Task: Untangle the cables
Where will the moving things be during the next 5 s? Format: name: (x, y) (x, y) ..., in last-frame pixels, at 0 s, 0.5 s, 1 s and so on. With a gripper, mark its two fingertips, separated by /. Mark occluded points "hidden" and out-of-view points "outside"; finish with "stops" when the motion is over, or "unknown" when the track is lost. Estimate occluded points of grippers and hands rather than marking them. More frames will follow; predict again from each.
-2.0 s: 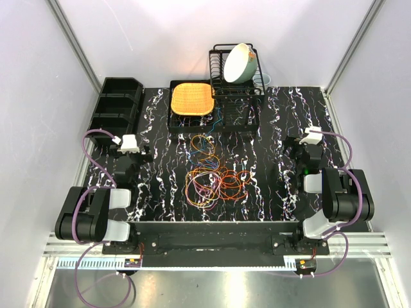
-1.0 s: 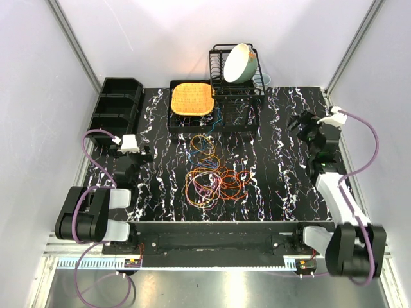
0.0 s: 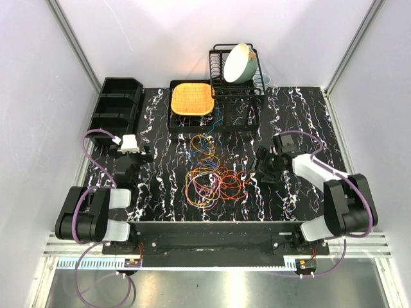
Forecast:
orange cable: (232, 184) (231, 180) (230, 164) (229, 111) (228, 126) (233, 144) (234, 146) (234, 146) (234, 146) (232, 146) (230, 108)
robot's left gripper: (125, 146)/(147, 145) (125, 146)/(147, 145) (124, 116)/(146, 110) (146, 133)/(162, 124) (160, 132)/(177, 131) (202, 138)/(219, 143) (215, 133)/(229, 139) (221, 141)/(234, 146) (220, 143)/(229, 146) (224, 147)/(224, 147) (217, 59)/(217, 59)
robot's right gripper: (247, 173)/(261, 180) (246, 173)/(252, 175) (240, 149)/(240, 149) (262, 60)/(262, 60) (243, 116)/(253, 120) (253, 146)/(268, 155) (254, 158)/(267, 168) (252, 156)/(264, 165) stops

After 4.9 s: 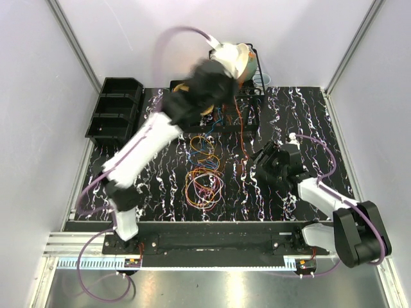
orange cable: (236, 106) (214, 112) (169, 81) (112, 117) (146, 129) (164, 157) (158, 174) (158, 182) stops
robot's left gripper: (237, 87)/(237, 87) (195, 79)/(195, 79) (131, 50)/(131, 50) (92, 65)/(92, 65) (129, 86)/(129, 86) (157, 126)/(157, 126) (153, 148)/(153, 148) (136, 173)/(157, 163) (148, 185)/(168, 178) (147, 192)/(161, 183) (153, 185)/(156, 184)

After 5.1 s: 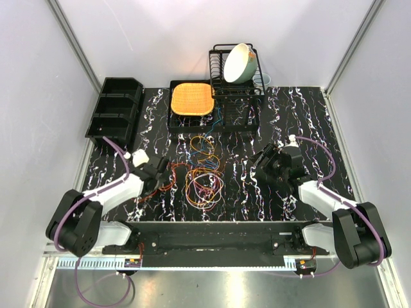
orange cable: (162, 181) (169, 147) (126, 80) (121, 60) (121, 57) (122, 59) (125, 82) (123, 86) stops
robot's left gripper: (155, 183)/(155, 183) (157, 145)/(157, 145) (116, 83)/(116, 83) (110, 64)/(110, 64) (112, 59)/(112, 59) (111, 60)/(111, 60) (100, 68)/(115, 56) (103, 72)/(118, 60) (113, 90)/(125, 77) (135, 139)/(146, 132) (173, 180)/(183, 179)

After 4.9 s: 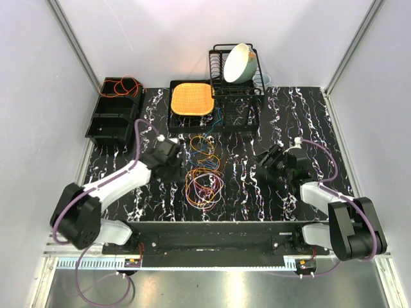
yellow cable: (204, 171) (205, 167) (211, 144) (207, 183) (210, 190) (212, 191) (210, 172) (213, 166) (219, 162) (169, 129) (131, 97)
blue cable: (207, 145) (206, 144) (204, 134) (210, 142) stops
pink cable: (204, 187) (204, 185) (205, 171) (205, 178) stops
robot's left gripper: (173, 180)/(183, 179) (190, 177)/(190, 177) (204, 99)/(204, 99) (199, 156)/(199, 156) (205, 163)/(205, 163) (211, 164)/(211, 164) (205, 155)/(219, 164) (207, 150)/(222, 162) (227, 160)/(227, 160) (159, 106)/(159, 106) (121, 69)/(121, 69)
robot's right gripper: (253, 158)/(262, 166) (251, 159)/(260, 167) (249, 159)/(258, 167) (244, 138)/(248, 136) (226, 149)/(229, 149) (212, 162)/(213, 162) (209, 140)/(209, 140) (213, 119)/(213, 119) (215, 115)/(215, 115) (244, 116)/(261, 122) (242, 155)/(257, 162)

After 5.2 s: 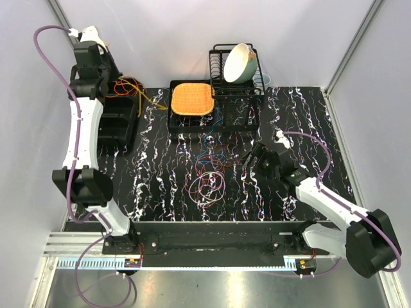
yellow cable: (128, 92) (114, 98) (110, 100) (109, 100) (112, 102) stops
robot's left gripper: (115, 68)/(115, 68) (103, 74)/(103, 74) (89, 72)/(89, 72) (87, 72)/(87, 72) (100, 94)/(100, 94) (102, 99)/(111, 93) (103, 97)/(119, 86) (122, 107)/(140, 96) (136, 147)/(149, 144) (167, 175)/(178, 174) (190, 159)/(201, 159)
robot's right gripper: (241, 160)/(257, 167) (235, 165)/(250, 169) (234, 161)/(248, 166) stops

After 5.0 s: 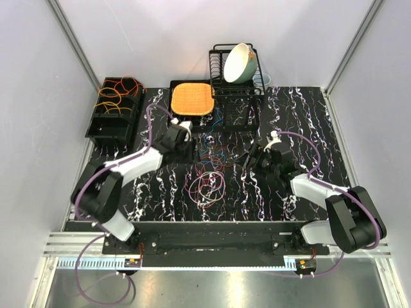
blue cable: (211, 144) (210, 139) (206, 127) (194, 118) (208, 172) (215, 169) (221, 167) (226, 166) (223, 157) (226, 153) (230, 156)
robot's left gripper: (189, 160)/(200, 160) (199, 154)/(200, 155) (201, 107)/(201, 107) (182, 103)/(182, 103) (204, 154)/(204, 154) (211, 155)/(211, 155) (216, 153)/(216, 153) (218, 152)/(218, 152) (211, 146)/(223, 153) (200, 143)/(222, 153) (218, 147)/(228, 150)
robot's right gripper: (235, 162)/(248, 166) (235, 162)/(247, 167) (235, 162)/(247, 167) (236, 158)/(248, 162) (232, 144)/(237, 139) (223, 155)/(223, 151) (219, 155)/(219, 152) (219, 154)/(220, 150) (219, 145)/(219, 145) (222, 126)/(222, 126) (225, 125)/(225, 125)

